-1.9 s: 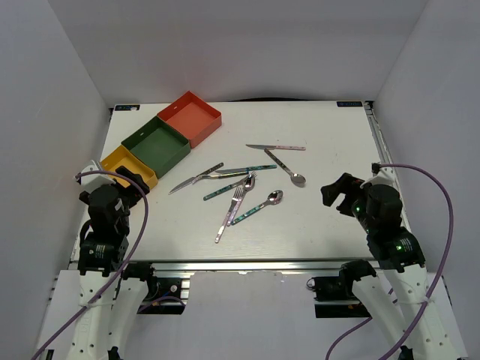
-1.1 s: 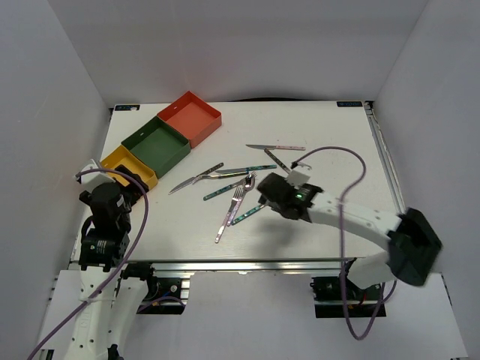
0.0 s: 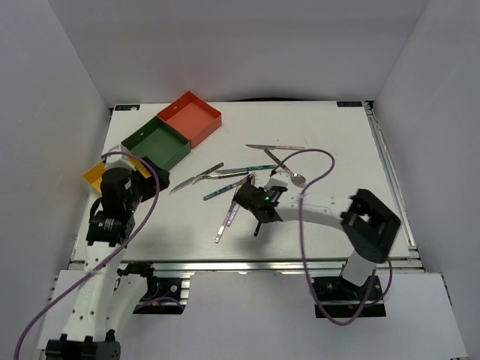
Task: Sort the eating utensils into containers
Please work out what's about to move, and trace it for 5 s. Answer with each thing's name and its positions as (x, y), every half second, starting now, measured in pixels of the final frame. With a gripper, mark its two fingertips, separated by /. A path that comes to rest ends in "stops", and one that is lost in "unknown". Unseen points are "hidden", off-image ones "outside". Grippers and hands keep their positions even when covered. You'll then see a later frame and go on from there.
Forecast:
green-handled spoon: (265, 206) (223, 198) (210, 202) (138, 160) (126, 164) (118, 172) (120, 181) stops
pink-handled spoon: (241, 200) (241, 200) (241, 200) (241, 200) (241, 200) (241, 200) (241, 200) (241, 200) (241, 198) (244, 197) (228, 201)
robot's left gripper: (146, 183)/(168, 172) (202, 188)/(218, 182) (207, 180)/(209, 179) (116, 151)/(118, 148) (103, 165)/(105, 162) (99, 176)/(103, 169) (85, 171)/(97, 149) (104, 186)/(124, 167) (109, 191)/(130, 174) (160, 184)/(179, 173) (212, 186)/(226, 179)
robot's right gripper: (265, 210)/(266, 210) (222, 201)/(223, 200) (206, 203)/(213, 198) (248, 182)/(269, 178) (257, 194)/(278, 188) (256, 197)/(276, 190) (247, 191)/(270, 190) (236, 204)/(249, 205) (239, 205)/(245, 205) (255, 207)/(257, 208) (226, 208)/(228, 206)

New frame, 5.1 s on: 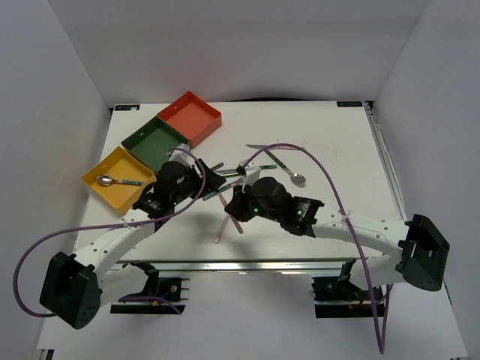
pink-handled spoon: (224, 202) (167, 172) (133, 169) (121, 188) (117, 187) (116, 186) hidden hidden (116, 186) stops
black-handled spoon: (286, 168) (286, 168) (286, 168) (286, 168) (286, 168) (286, 168) (286, 168) (287, 169) (237, 175) (215, 187) (191, 181)
robot's left gripper: (213, 185)/(225, 180) (167, 163)/(168, 161) (98, 169)/(99, 167) (92, 182)/(100, 167) (86, 166)/(97, 143) (115, 173)/(136, 158) (125, 183)/(147, 170) (126, 183)/(148, 170) (194, 172)/(208, 163) (203, 163)/(206, 161) (165, 155)/(167, 154)
robot's right gripper: (225, 208)/(227, 207) (228, 195)/(250, 189) (252, 191)/(275, 186) (257, 193)/(279, 187) (261, 191)/(284, 187) (271, 179)/(293, 174) (281, 167)/(293, 163) (286, 171)/(288, 170) (236, 177)/(238, 176) (212, 190)/(214, 189) (211, 184)/(231, 174)

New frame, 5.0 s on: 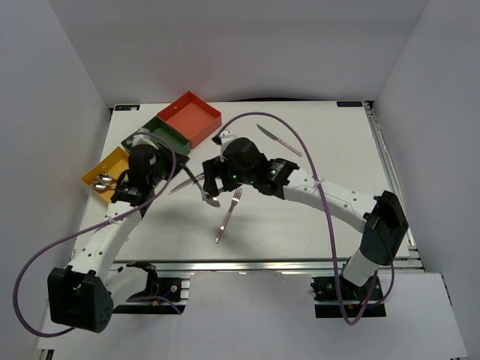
black-handled spoon: (197, 182) (118, 168) (120, 182) hidden (120, 183) stops
pink-handled knife: (279, 140) (279, 140) (279, 140) (279, 140) (280, 140) (280, 160) (234, 168) (207, 165) (155, 139) stops
robot's left gripper: (184, 158)/(186, 157) (89, 162)/(90, 159) (86, 176)/(93, 153) (127, 170)/(145, 154) (137, 182)/(158, 171) (172, 173)/(190, 164) (221, 171)/(234, 165) (223, 164)/(223, 164) (141, 129)/(141, 129) (142, 136)/(142, 134) (149, 135)/(152, 119)
robot's right gripper: (205, 187)/(225, 177) (247, 180)/(269, 172) (252, 185)/(274, 177) (268, 157)/(289, 152) (287, 146)/(297, 142) (287, 165)/(287, 165) (236, 179)/(237, 179) (220, 188)/(237, 180) (251, 184)/(271, 179) (256, 197)/(276, 190) (255, 197)/(275, 190)

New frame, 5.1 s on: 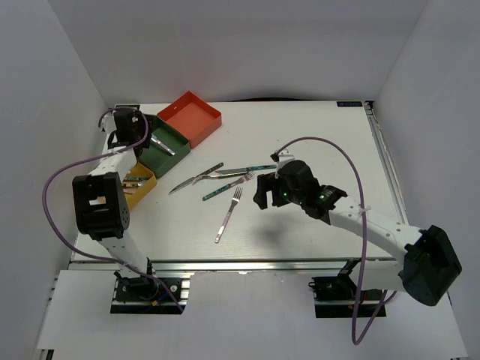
pink-handled knife: (154, 139) (154, 139) (154, 139) (154, 139) (153, 141) (165, 135) (167, 141) (167, 145) (162, 154) (161, 154) (158, 152)
robot's left gripper: (149, 134)/(153, 116) (133, 102)/(147, 84) (145, 141)/(159, 130) (147, 141)/(154, 136) (150, 142)/(153, 140) (154, 131)/(156, 127) (157, 146)/(158, 142) (157, 145)/(157, 141) (157, 152)/(157, 138) (152, 146)/(153, 133) (145, 146)/(146, 133)
robot's right gripper: (254, 198)/(275, 191) (252, 195)/(273, 192) (255, 204)/(275, 200) (253, 206)/(272, 201) (254, 206)/(273, 200) (254, 207)/(273, 201) (255, 209)/(273, 203) (255, 210)/(273, 203) stops

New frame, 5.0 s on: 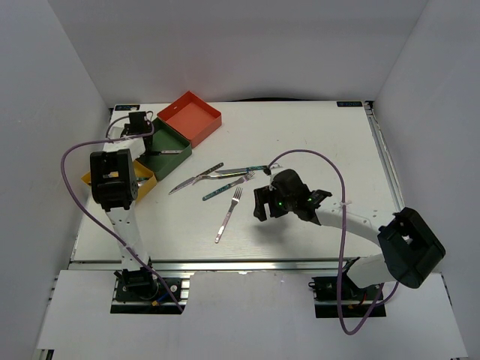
green-handled knife: (246, 169) (246, 169) (246, 169) (246, 169) (246, 169) (245, 169) (246, 168) (252, 162) (254, 164) (221, 170) (201, 172)
robot's left gripper: (146, 146)/(147, 133) (145, 128)/(150, 107) (180, 130)/(202, 120) (160, 178)/(185, 173) (143, 186)/(169, 179) (144, 187)/(170, 180) (144, 187)/(170, 180) (144, 187)/(170, 180) (163, 183)/(186, 176) (210, 180)/(221, 170) (217, 180)/(218, 179)
robot's right gripper: (254, 213)/(272, 207) (253, 203)/(274, 198) (253, 186)/(274, 183) (238, 196)/(257, 192) (258, 166)/(272, 155) (261, 168)/(268, 155) (265, 169)/(268, 164) (272, 168)/(273, 167) (274, 176)/(276, 175) (227, 188)/(229, 188) (214, 192)/(216, 190)

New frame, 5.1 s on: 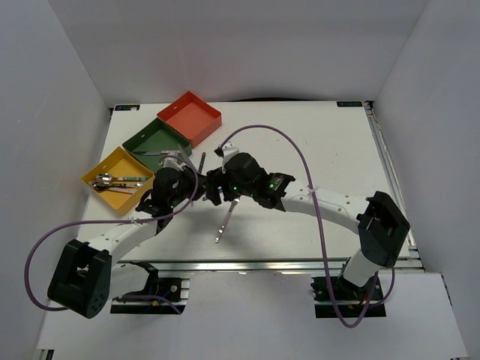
green-handled knife: (197, 172) (167, 132) (156, 142) (156, 148) (158, 148) (158, 148) hidden hidden (158, 148) hidden hidden
black-handled knife: (198, 179) (198, 179) (198, 179) (198, 179) (198, 179) (198, 179) (198, 179) (198, 181) (196, 182) (191, 174) (188, 175)
robot's left gripper: (216, 181)/(216, 180) (171, 134)/(172, 133) (158, 139)/(159, 139) (154, 150)/(155, 149) (147, 151)/(162, 148) (156, 135)/(180, 132) (186, 160)/(204, 160) (193, 161)/(201, 160) (198, 167)/(201, 167) (192, 156)/(194, 156) (188, 151)/(191, 151)
robot's right gripper: (208, 194)/(223, 186) (240, 182)/(262, 176) (258, 194)/(279, 185) (259, 196)/(279, 186) (258, 196)/(278, 187) (259, 194)/(279, 187) (261, 201)/(280, 193) (262, 204)/(281, 196) (262, 206)/(281, 198) (261, 208)/(280, 200) (265, 206)/(285, 197)

